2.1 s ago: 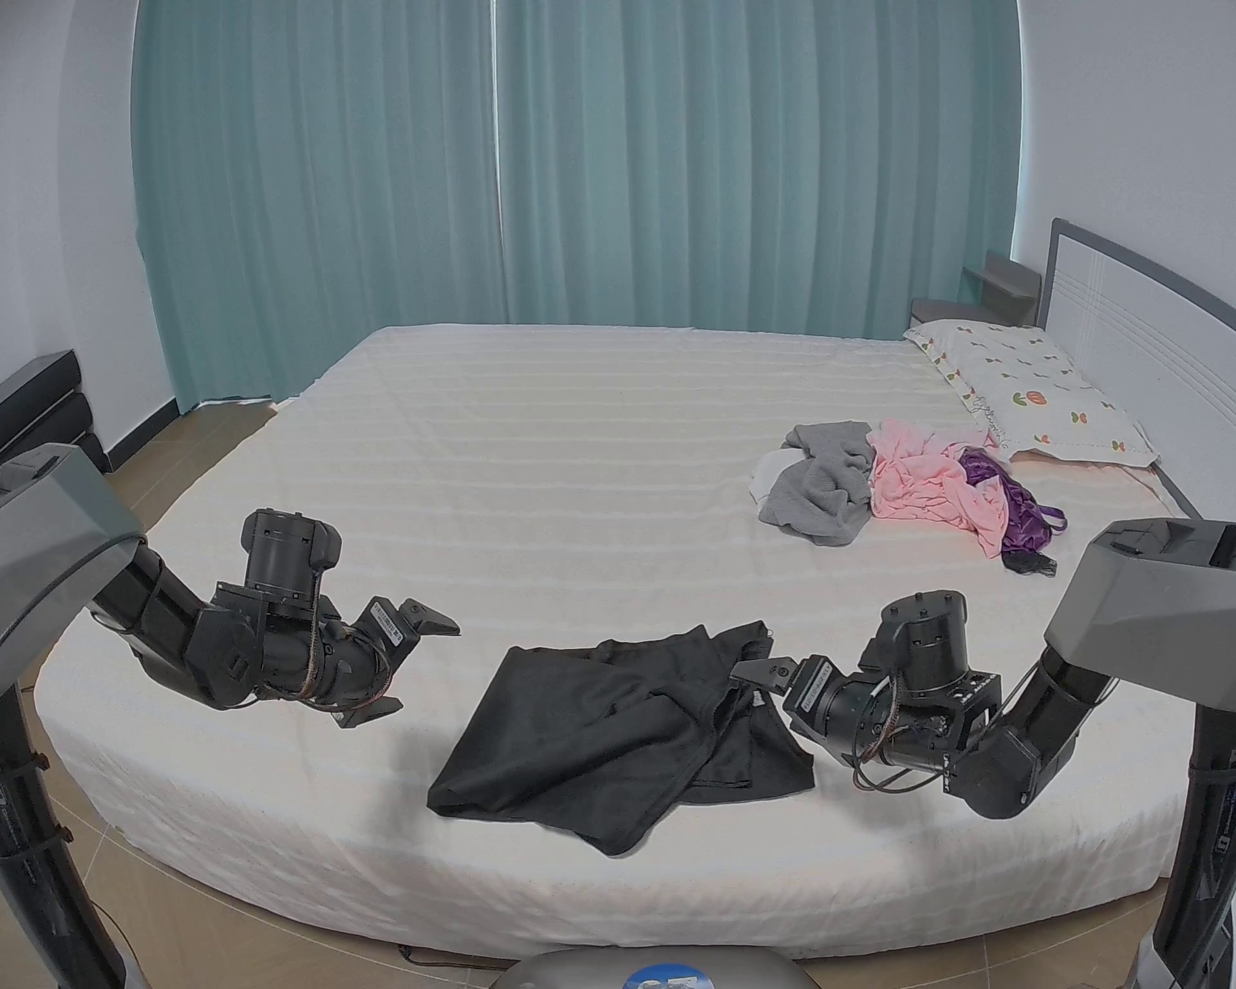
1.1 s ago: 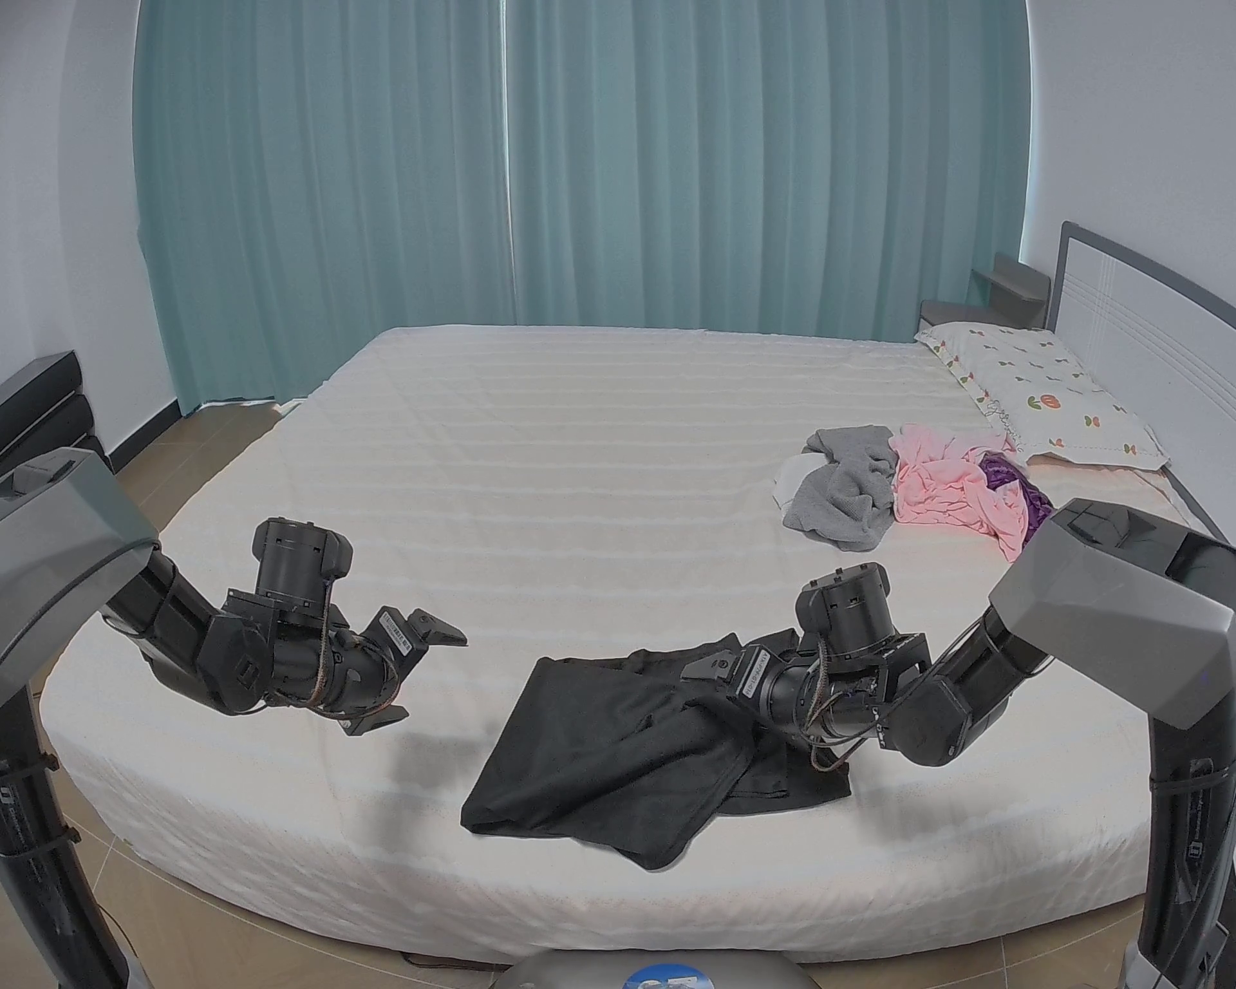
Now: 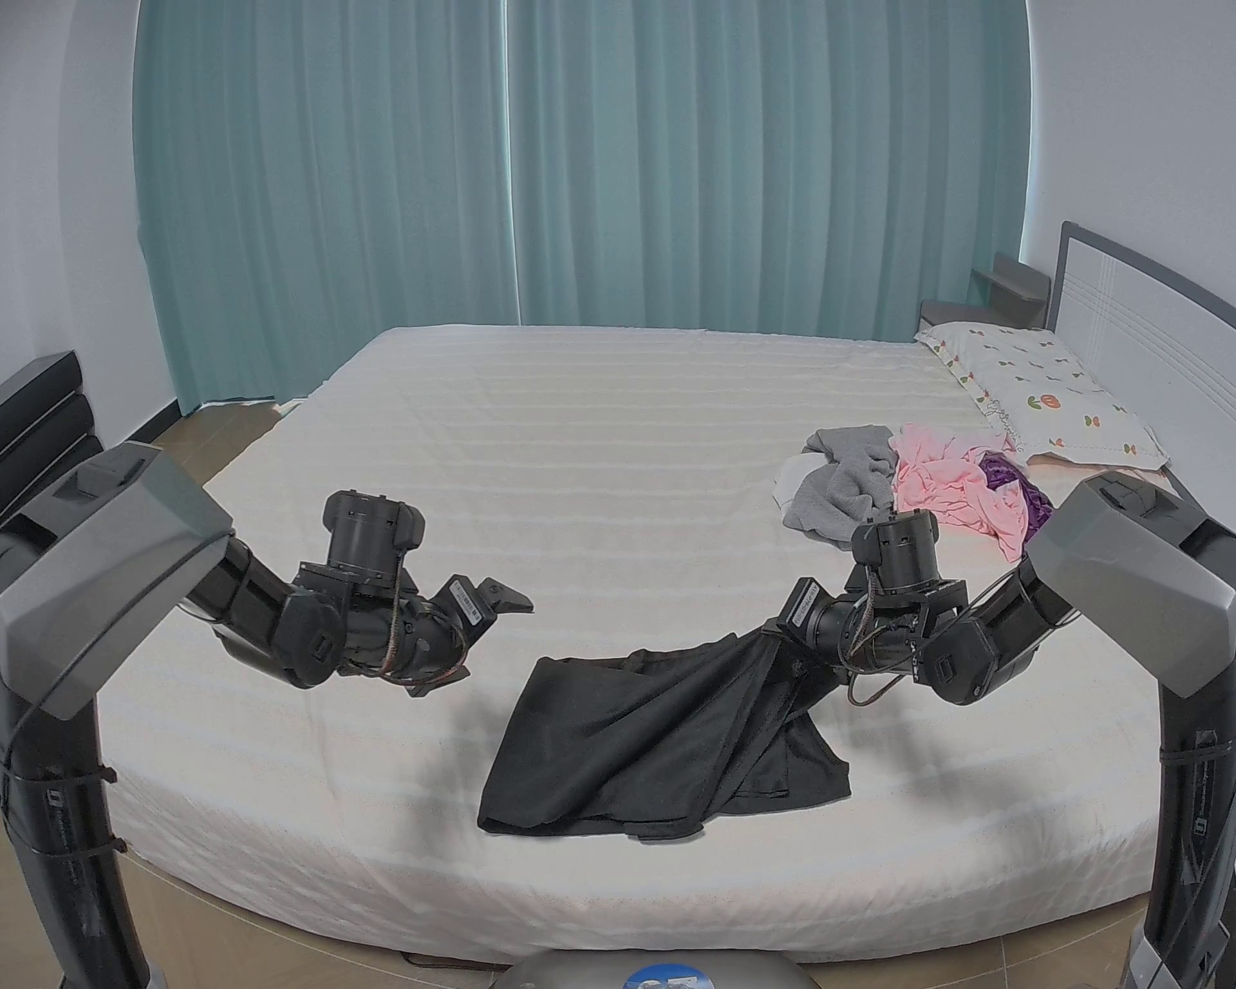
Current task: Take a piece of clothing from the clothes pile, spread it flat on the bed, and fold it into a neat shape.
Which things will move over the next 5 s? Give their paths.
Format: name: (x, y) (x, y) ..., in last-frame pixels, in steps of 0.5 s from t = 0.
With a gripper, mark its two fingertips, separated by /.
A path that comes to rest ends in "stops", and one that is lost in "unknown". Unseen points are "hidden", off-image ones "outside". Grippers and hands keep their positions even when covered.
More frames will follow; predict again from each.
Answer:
robot's left gripper: (465, 667)/(525, 605) (512, 677)/(578, 628) (548, 672)/(561, 663) (512, 656)/(516, 653) (509, 663)/(513, 660) (480, 688)/(545, 640) (459, 689)/(521, 627) (445, 704)/(498, 631) (443, 718)/(496, 645) stops
robot's right gripper: (772, 627)/(775, 630) (780, 624)/(783, 627) (780, 630)/(783, 633) (779, 626)/(782, 628) (772, 616)/(776, 618) (751, 604)/(809, 645) (776, 635)/(833, 676) (739, 718)/(803, 742) (692, 758)/(761, 770) (648, 783)/(721, 791) (673, 785)/(701, 788)

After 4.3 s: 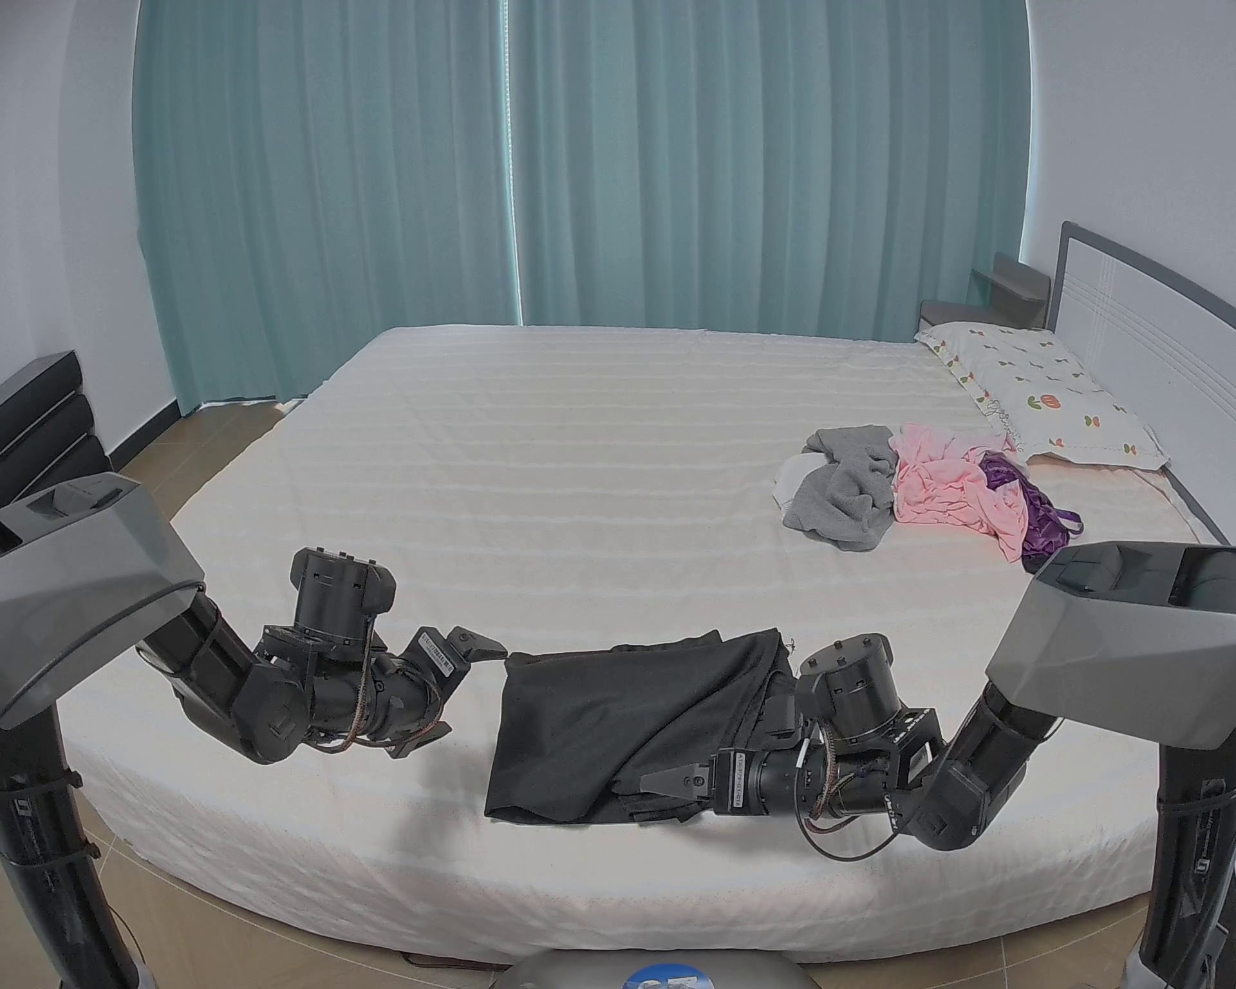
robot's left gripper: (447, 723)/(500, 651) (447, 725)/(501, 653) (446, 725)/(500, 653) (446, 725)/(500, 653) (447, 725)/(501, 654) (491, 699)/(551, 637) (497, 695)/(559, 638) (497, 695)/(558, 638) (498, 696)/(558, 639) (500, 693)/(560, 636) (504, 688)/(567, 634)
robot's right gripper: (652, 777)/(725, 785) (645, 781)/(719, 789) (707, 789)/(712, 789) (769, 743)/(773, 743) (817, 762)/(821, 762) (812, 770)/(831, 767) (745, 668)/(813, 687) (733, 642)/(799, 665) (760, 655)/(764, 656) (780, 636)/(783, 638) (786, 630)/(789, 632)

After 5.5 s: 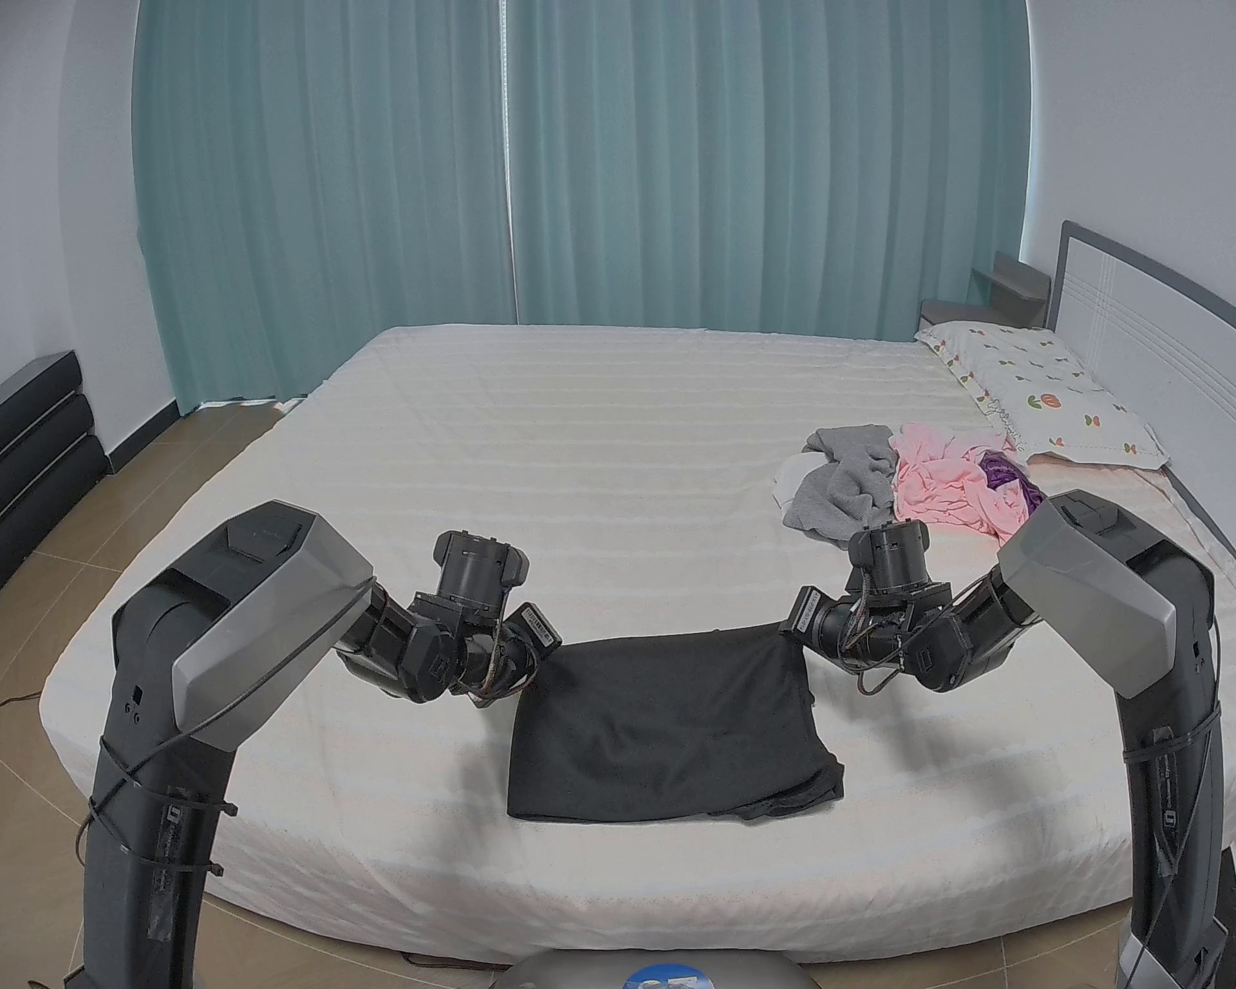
robot's left gripper: (534, 655)/(538, 652) (525, 650)/(529, 646) (526, 652)/(530, 649) (502, 673)/(550, 629) (462, 699)/(521, 636) (440, 717)/(493, 643) (442, 719)/(494, 644) (442, 721)/(495, 647) (443, 726)/(496, 652) (450, 736)/(504, 662) (452, 738)/(505, 666)
robot's right gripper: (786, 628)/(789, 630) (772, 627)/(776, 629) (784, 618)/(788, 620) (758, 619)/(813, 652) (788, 706)/(848, 740) (794, 748)/(819, 759) (826, 762)/(830, 764) (818, 752)/(857, 763) (763, 627)/(822, 667) (743, 615)/(802, 655) (785, 629)/(788, 631)

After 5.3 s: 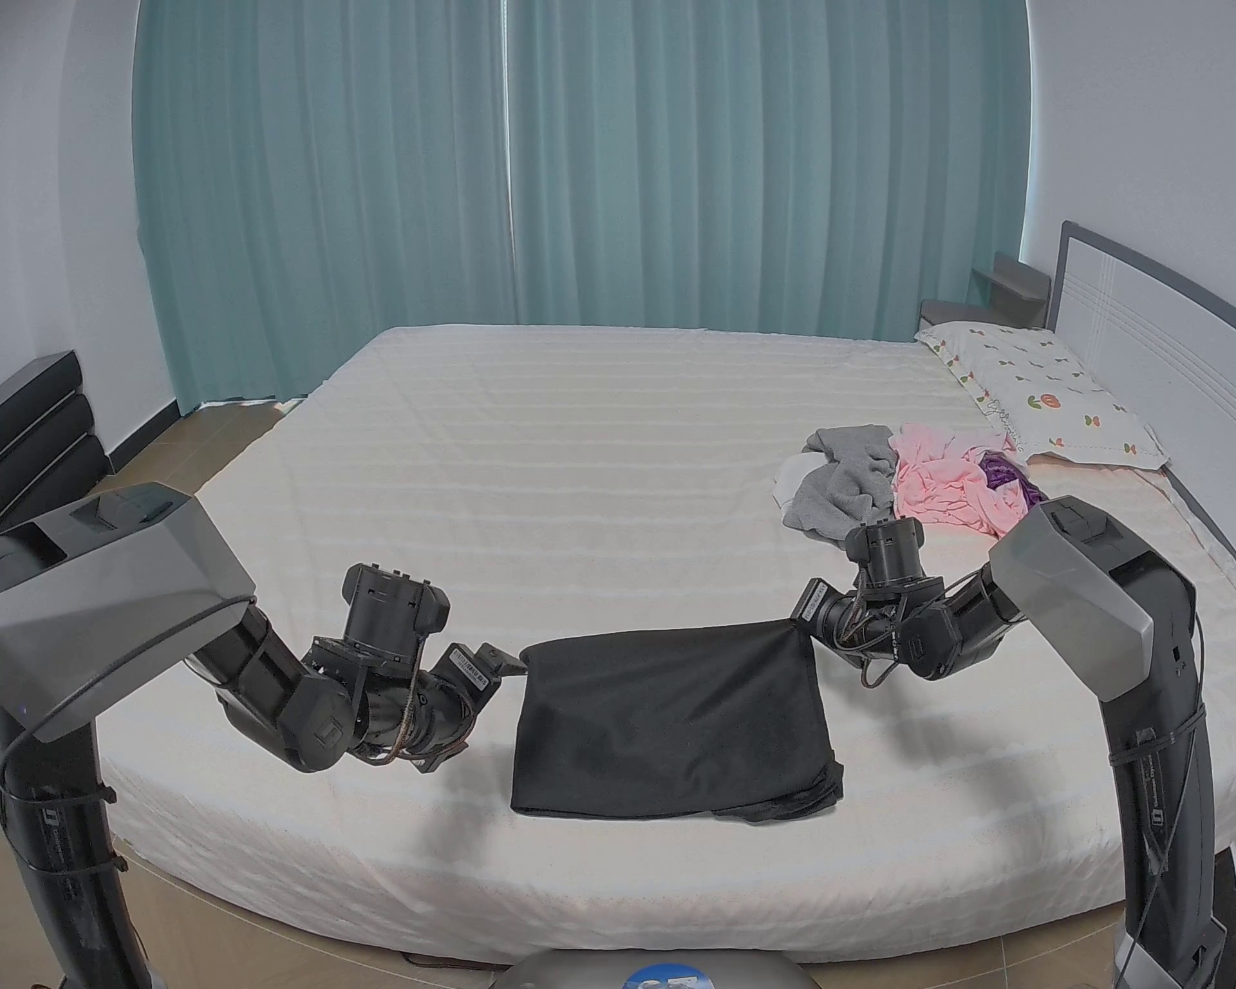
black trousers: (674, 722) (674, 724) (674, 724) (673, 724) (673, 724) (672, 724) (672, 724) (670, 725) (661, 726) (639, 732) (639, 732)
robot's left gripper: (464, 740)/(520, 668) (493, 680)/(551, 618) (513, 664)/(573, 612) (533, 629)/(537, 626) (522, 632)/(526, 629) (511, 648)/(535, 627) (473, 671)/(532, 617) (453, 729)/(517, 670) (464, 740)/(530, 681) (472, 708)/(540, 659) (477, 719)/(545, 677)
robot's right gripper: (801, 621)/(804, 623) (803, 625)/(806, 627) (801, 630)/(804, 632) (801, 629)/(804, 631) (801, 629)/(804, 631) (794, 626)/(807, 636) (800, 624)/(853, 672) (838, 643)/(876, 709) (845, 667)/(881, 733) (840, 675)/(877, 740) (839, 676)/(876, 741)

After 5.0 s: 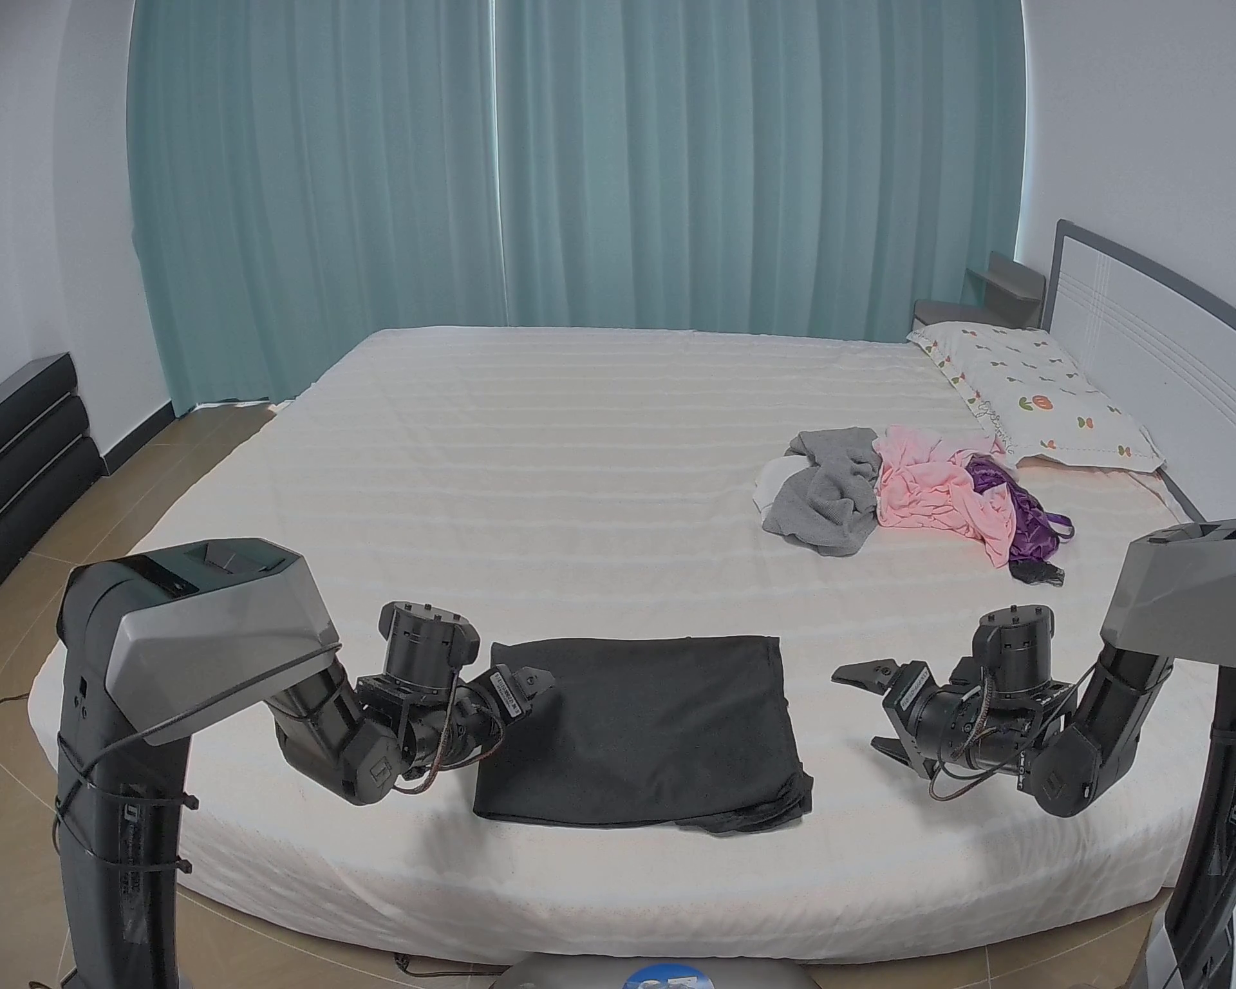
robot's left gripper: (477, 719)/(545, 677) (480, 723)/(548, 681) (510, 706)/(515, 703) (511, 706)/(515, 704) (503, 703)/(507, 700) (489, 702)/(493, 700) (482, 704)/(487, 701) (477, 709)/(482, 706) (475, 725)/(500, 706) (451, 735)/(509, 676) (415, 696)/(465, 625)
robot's right gripper: (839, 676)/(876, 741) (838, 679)/(876, 743) (838, 681)/(876, 745) (838, 683)/(876, 747) (838, 685)/(876, 748) (838, 685)/(876, 748) (838, 685)/(876, 748) (837, 685)/(875, 748) (833, 688)/(872, 751) (833, 693)/(872, 756) (862, 650)/(897, 715)

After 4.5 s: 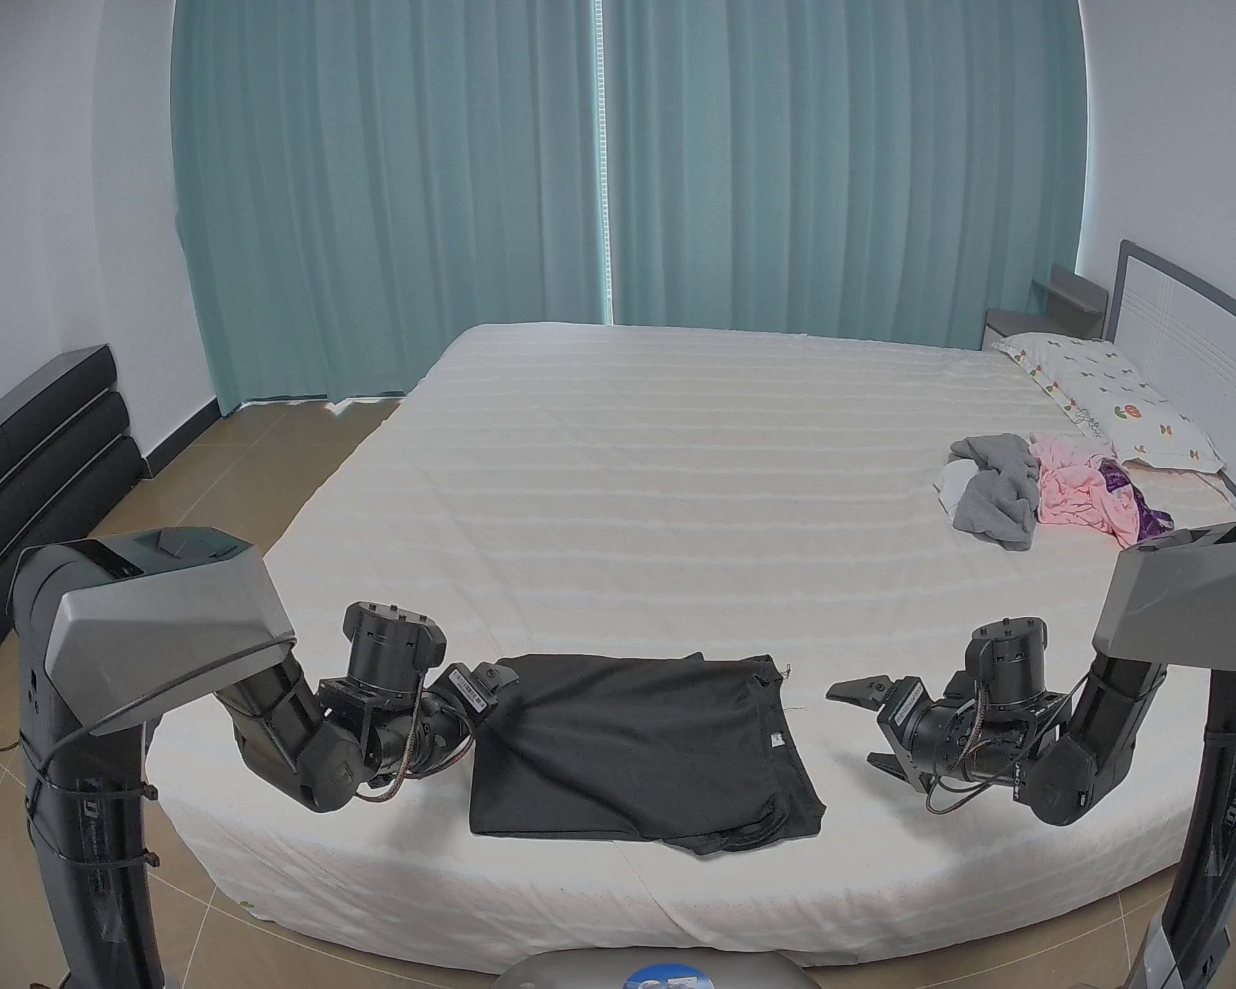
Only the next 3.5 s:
robot's left gripper: (451, 735)/(509, 676) (415, 696)/(465, 625) (303, 617)/(349, 529) (116, 625)/(160, 565) (2, 717)/(52, 716) outside/(16, 768) (33, 803)/(118, 847) (46, 813)/(130, 857)
robot's right gripper: (833, 693)/(872, 756) (862, 650)/(897, 715) (969, 588)/(1004, 649) (1106, 618)/(1147, 635) (1137, 774)/(1195, 731) (1209, 782)/outside (1189, 808)/outside (1157, 835)/(1223, 790)

